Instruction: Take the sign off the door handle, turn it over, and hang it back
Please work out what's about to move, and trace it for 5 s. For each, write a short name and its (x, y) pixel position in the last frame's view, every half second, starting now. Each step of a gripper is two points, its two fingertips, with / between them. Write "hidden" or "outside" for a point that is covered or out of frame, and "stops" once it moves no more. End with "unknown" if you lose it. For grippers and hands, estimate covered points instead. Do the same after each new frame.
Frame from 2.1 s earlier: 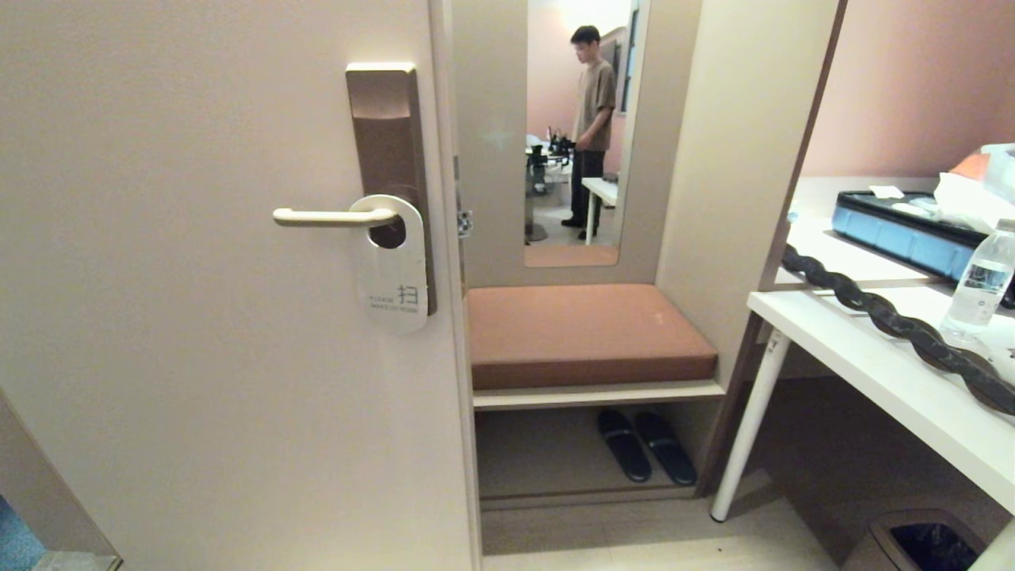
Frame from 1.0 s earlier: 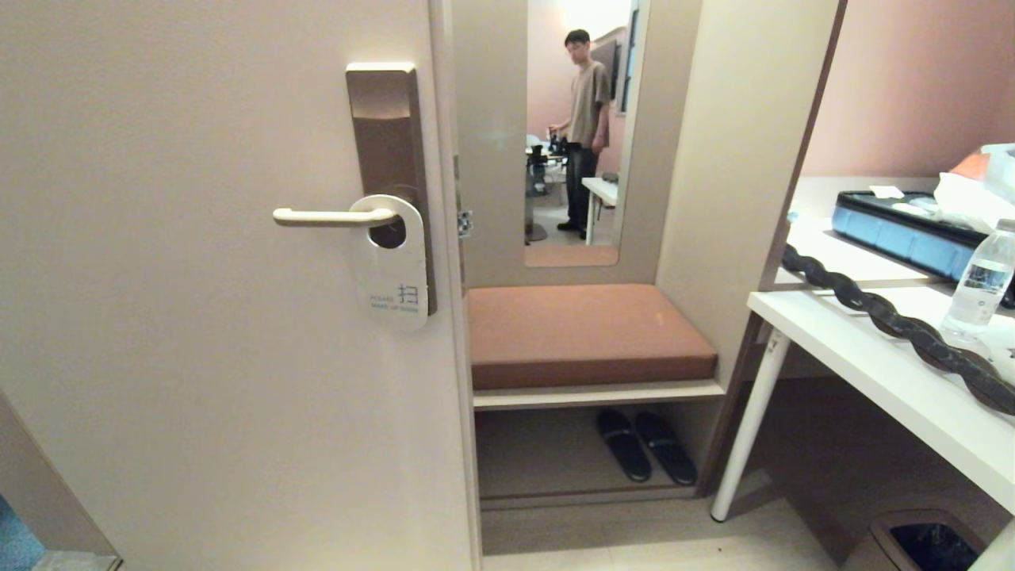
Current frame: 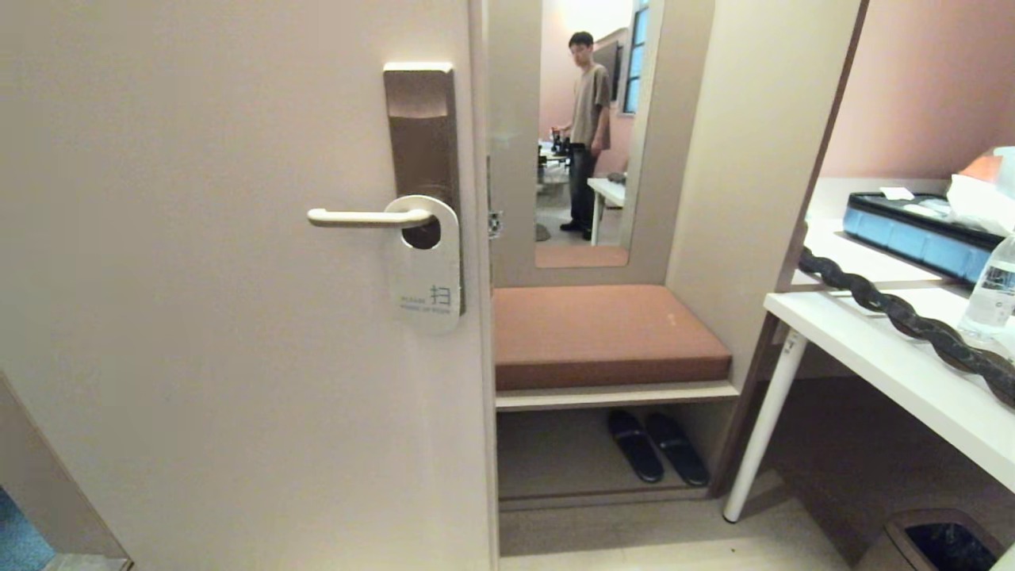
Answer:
white door hanger sign: (425, 265) (502, 265) (514, 266) stops

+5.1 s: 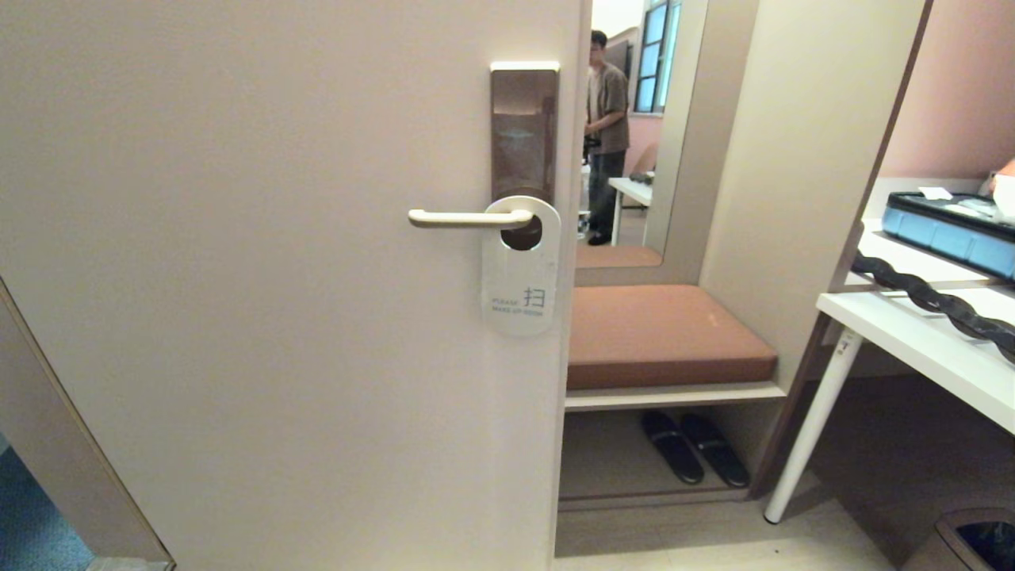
robot's right gripper: outside outside outside outside (873, 258)/(874, 257) (752, 293)/(752, 292) (670, 271)/(671, 270) (623, 277)/(624, 274) (600, 308)/(613, 271) (579, 319)/(598, 269) (563, 310)/(585, 259)

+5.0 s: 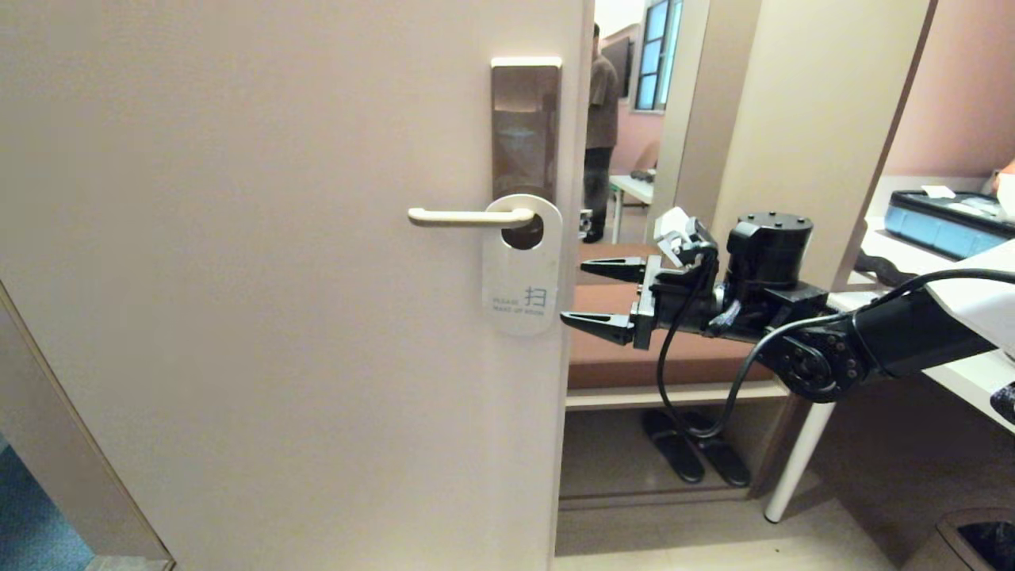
robot's right gripper: (563, 310)/(585, 259) (545, 309)/(568, 258) (526, 301)/(549, 251) (526, 320)/(546, 267) (525, 333)/(542, 276) (522, 334)/(540, 277) (515, 320)/(534, 264) (502, 328)/(522, 270) (496, 316)/(518, 261) (492, 310)/(516, 256) (498, 294)/(509, 269)

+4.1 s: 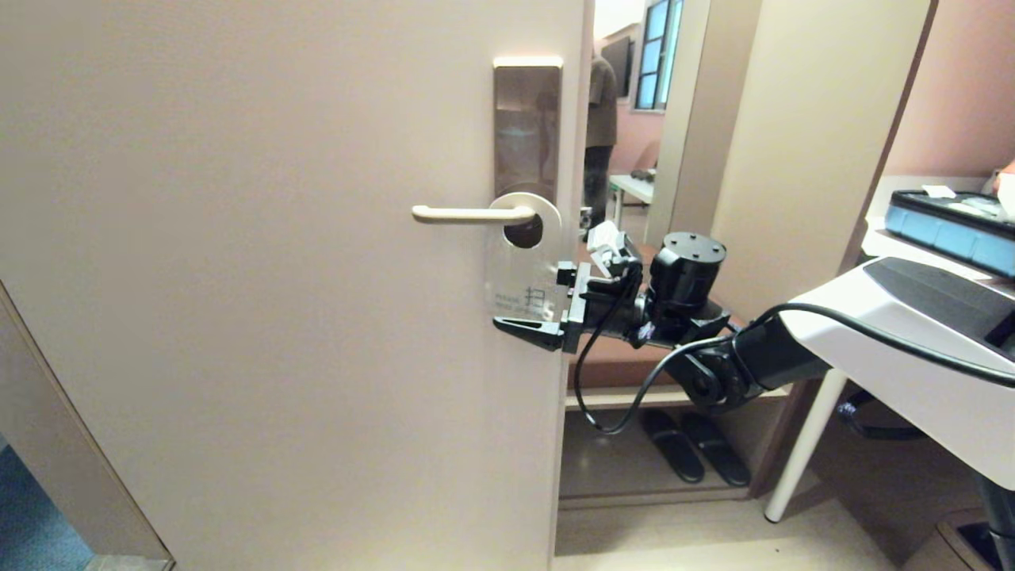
white door hanger sign: (522, 265) (521, 266) (520, 267) (518, 268) (512, 265) (505, 262) (497, 262) (488, 259) (476, 255) (465, 253) (454, 247)
robot's right gripper: (495, 314)/(519, 260) (494, 306)/(515, 258) (502, 284)/(505, 278) (503, 283)/(503, 281) (495, 279)/(496, 278) (491, 273)/(492, 271) (490, 269)/(491, 268) (486, 261)/(488, 260) (475, 253)/(477, 252) (460, 256)/(462, 255) (454, 244)/(456, 244)

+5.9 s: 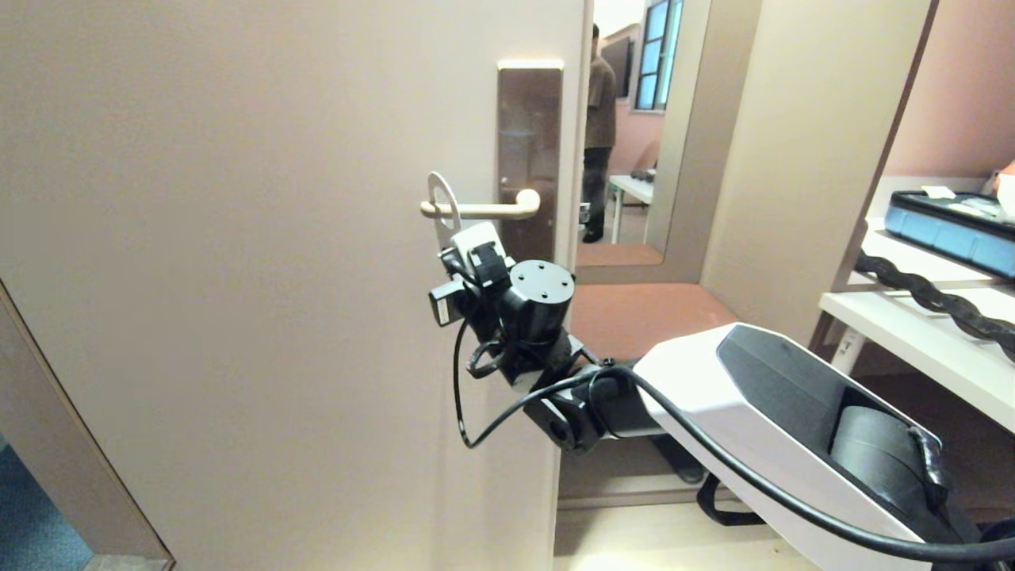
white door hanger sign: (449, 243) (445, 241) (439, 242) (433, 245) (423, 251) (408, 261) (408, 279) (439, 299) (496, 302) (590, 304) (695, 315)
robot's right gripper: (446, 243)/(448, 242) (440, 239)/(442, 238) (434, 245)/(436, 244) (431, 241)/(433, 240) (424, 247)/(426, 247) (404, 256)/(406, 255) (401, 276)/(403, 275) (428, 302)/(430, 300) (479, 308)/(482, 307) (571, 312)/(573, 311) (683, 319)/(685, 317)

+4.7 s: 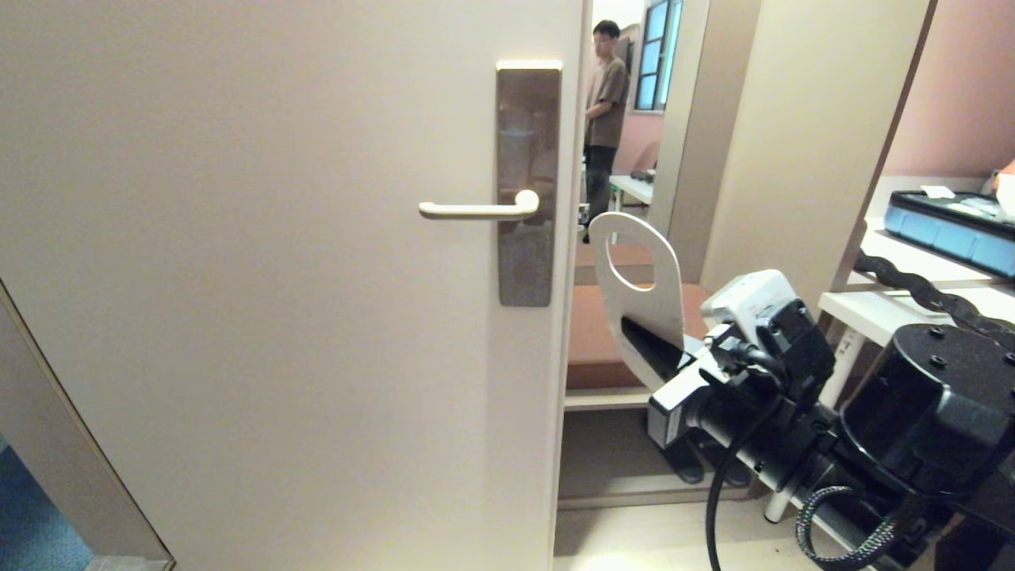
white door hanger sign: (642, 308) (740, 321) (863, 339) (974, 373) (1010, 437) (1011, 519) (1009, 550) hidden hidden hidden hidden
robot's right gripper: (625, 314)/(627, 313) (719, 340)/(721, 339) (821, 330)/(824, 329) (963, 380)/(967, 379) (1006, 451)/(1010, 451) (1008, 555)/(1012, 554) outside outside outside stops

